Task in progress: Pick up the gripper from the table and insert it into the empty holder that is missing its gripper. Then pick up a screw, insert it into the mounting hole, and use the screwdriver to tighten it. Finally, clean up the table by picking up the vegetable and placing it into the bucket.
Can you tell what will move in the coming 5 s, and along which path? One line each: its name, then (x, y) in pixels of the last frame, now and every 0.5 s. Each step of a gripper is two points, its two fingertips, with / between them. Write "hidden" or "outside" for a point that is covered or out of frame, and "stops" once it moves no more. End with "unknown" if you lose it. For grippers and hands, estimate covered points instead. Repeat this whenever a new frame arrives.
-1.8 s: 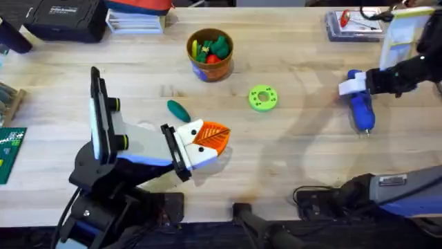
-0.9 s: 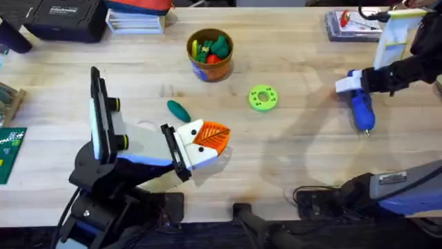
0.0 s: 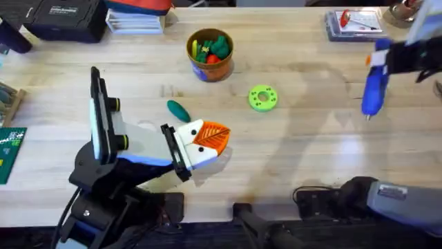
blue electric screwdriver: (376, 77) (320, 61) (265, 52) (217, 57) (184, 66) (181, 70) (180, 70) (176, 68) (182, 33) (278, 56) (310, 70)
robot's right gripper: (376, 63)/(376, 63) (337, 25)/(337, 25) (263, 16)/(263, 16) (192, 35)/(192, 35) (171, 54)/(171, 54) (168, 58)/(168, 58) (168, 58)/(168, 58) (164, 53)/(164, 53) outside (279, 32)/(279, 32) (294, 66)/(294, 66)

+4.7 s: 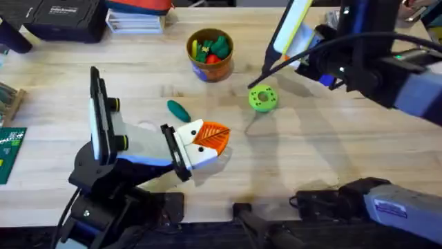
blue electric screwdriver: (312, 69) (308, 71) (304, 73) stops
dark green toy cucumber: (179, 111) (179, 111) (179, 111) (179, 111) (179, 111) (179, 111) hidden hidden (179, 111) (183, 101) (192, 78)
robot's left gripper: (231, 132)/(231, 132) (231, 132)/(231, 132) (231, 132)/(231, 132) (231, 132)/(231, 132) (231, 132)/(231, 132) (221, 112)/(241, 147) (178, 88)/(213, 102) (169, 101)/(200, 93) (170, 109)/(198, 98) (179, 114)/(182, 112) (181, 72)/(181, 72)
robot's right gripper: (294, 45)/(294, 45) (291, 75)/(291, 75) (289, 81)/(293, 61) (290, 81)/(304, 51) (278, 103)/(304, 75) (262, 114)/(292, 97) (261, 112)/(291, 96) (261, 112)/(291, 96) (261, 113)/(292, 97) stops

